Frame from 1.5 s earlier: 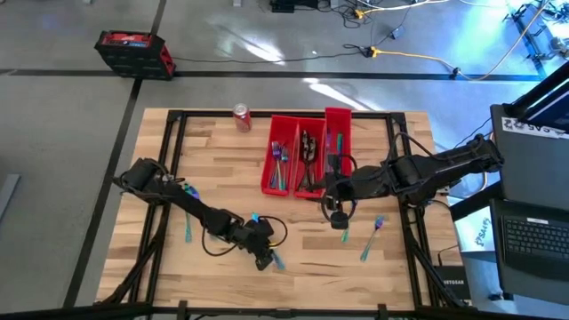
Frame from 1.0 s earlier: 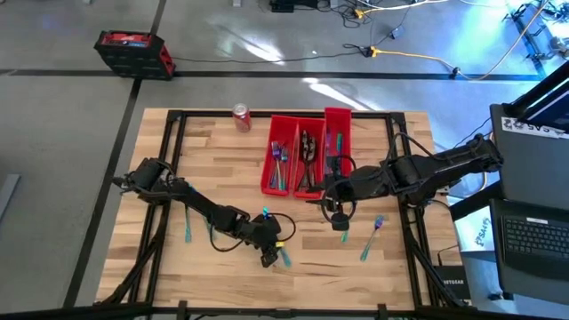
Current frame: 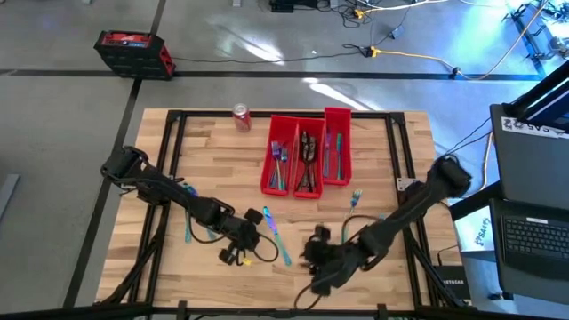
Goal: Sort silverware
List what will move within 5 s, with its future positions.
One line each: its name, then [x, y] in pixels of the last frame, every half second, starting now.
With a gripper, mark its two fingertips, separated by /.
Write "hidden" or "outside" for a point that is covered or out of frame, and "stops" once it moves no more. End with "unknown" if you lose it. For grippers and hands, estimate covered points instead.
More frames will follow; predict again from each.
robot's left gripper: [255, 245]/[255, 245] [265, 236]/[265, 236] [274, 220]/[274, 220] [274, 216]/[274, 216] [270, 214]/[270, 214] [262, 218]/[262, 218] stops
robot's right gripper: [299, 264]/[300, 257] [278, 294]/[278, 291] [281, 301]/[282, 299] [280, 302]/[280, 301] [275, 292]/[275, 290] [275, 291]/[275, 290] [274, 279]/[274, 278] [277, 270]/[278, 269] [278, 268]/[279, 267] [271, 270]/[272, 268] [262, 269]/[263, 267]

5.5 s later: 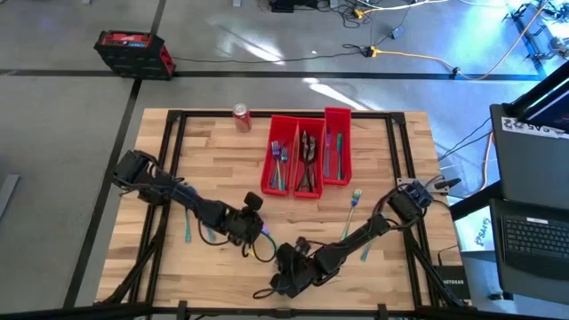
robot's left gripper: [258, 218]/[258, 218] [254, 226]/[254, 226] [252, 231]/[252, 231] [251, 235]/[251, 235] stops
robot's right gripper: [276, 262]/[277, 261] [293, 252]/[294, 251] [297, 247]/[298, 246] [298, 271]/[306, 262] [296, 274]/[305, 261] [286, 270]/[294, 256] [283, 264]/[291, 250] [283, 265]/[291, 252] [281, 261]/[290, 249] stops

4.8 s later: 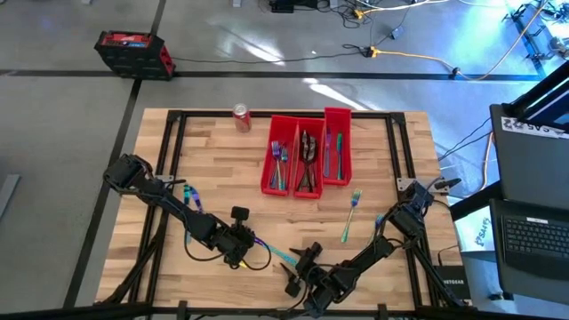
iridescent table knife: [271, 248] [271, 248] [271, 248] [271, 247] [271, 247] [271, 246] [270, 249] [270, 252] [274, 245] [277, 239] [299, 216]
robot's left gripper: [251, 235]/[251, 235] [251, 235]/[251, 235] [251, 235]/[251, 235] [251, 235]/[251, 235] [253, 235]/[253, 235] [264, 240]/[264, 240] [264, 224]/[264, 224] [263, 222]/[263, 222] [263, 220]/[263, 220] [264, 215]/[264, 215] [262, 213]/[262, 213]
robot's right gripper: [281, 261]/[289, 248] [283, 259]/[288, 250] [284, 258]/[288, 252] [287, 256]/[289, 253] [286, 256]/[287, 254] [284, 257]/[286, 254] [284, 259]/[285, 257] [280, 263]/[282, 260] [279, 262]/[281, 259] [289, 253]/[292, 251] [312, 232]/[315, 230]

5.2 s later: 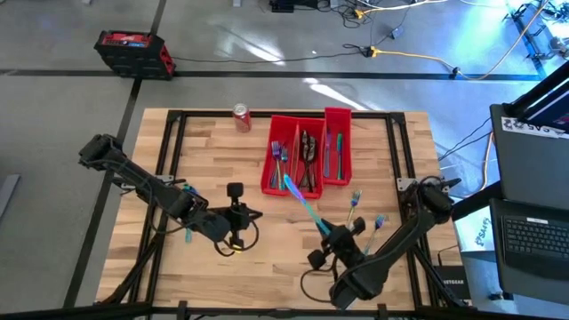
iridescent table knife: [308, 206] [310, 185] [320, 157] [342, 144] [347, 142] [340, 149] [335, 154] stops
robot's left gripper: [262, 213]/[262, 213] [251, 208]/[251, 208] [244, 215]/[244, 215] [245, 201]/[245, 201] [246, 190]/[246, 190] [246, 186]/[246, 186] [246, 187]/[246, 187] [246, 188]/[246, 188] [235, 196]/[235, 196] [226, 192]/[226, 192] [212, 200]/[212, 200]
robot's right gripper: [317, 222]/[320, 220] [318, 204]/[321, 202] [321, 172]/[324, 171] [350, 159]/[353, 159] [351, 156]/[354, 156] [344, 149]/[347, 149] [342, 148]/[348, 149] [334, 141]/[342, 139] [286, 169]/[291, 163] [282, 191]/[285, 184] [263, 216]/[264, 209]

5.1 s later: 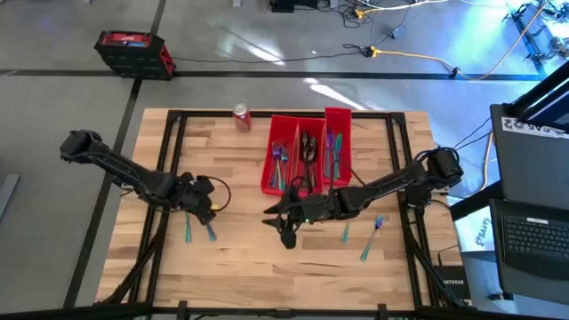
iridescent table knife: [203, 212] [203, 212] [210, 219] [217, 226] [234, 241] [238, 244] stops
robot's left gripper: [210, 199]/[210, 199] [202, 201]/[202, 201] [201, 202]/[201, 202] [216, 216]/[216, 216] [236, 225]/[236, 225] [227, 247]/[227, 247] [230, 266]/[230, 266] [244, 270]/[244, 270] [247, 267]/[247, 267] [254, 260]/[254, 260] [253, 267]/[253, 267]
robot's right gripper: [262, 222]/[263, 214] [267, 238]/[267, 229] [267, 240]/[267, 232] [271, 257]/[269, 249] [279, 273]/[275, 264] [266, 274]/[263, 265] [258, 265]/[258, 256] [264, 276]/[264, 267] stops

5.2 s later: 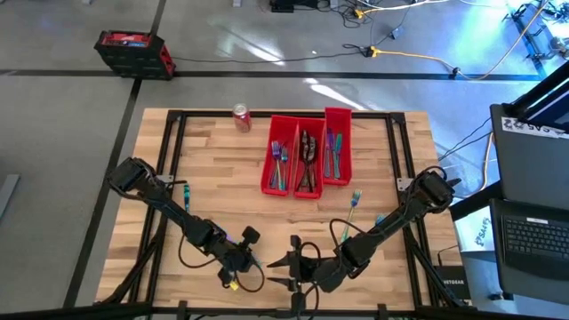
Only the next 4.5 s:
iridescent table knife: [236, 245] [236, 245] [235, 247] [234, 249] [233, 253] stops
robot's left gripper: [256, 262]/[256, 262] [258, 262]/[258, 262] [256, 268]/[256, 268] [255, 271]/[255, 271] [262, 260]/[262, 260] [262, 260]/[262, 260] [243, 242]/[243, 242] [214, 271]/[214, 271] stops
robot's right gripper: [266, 278]/[267, 268] [266, 278]/[267, 268] [266, 278]/[267, 268] [266, 278]/[267, 268] [266, 278]/[267, 268] [267, 278]/[267, 268] [266, 274]/[267, 264] [257, 258]/[257, 248] [257, 251]/[255, 233] [249, 255]/[246, 238]

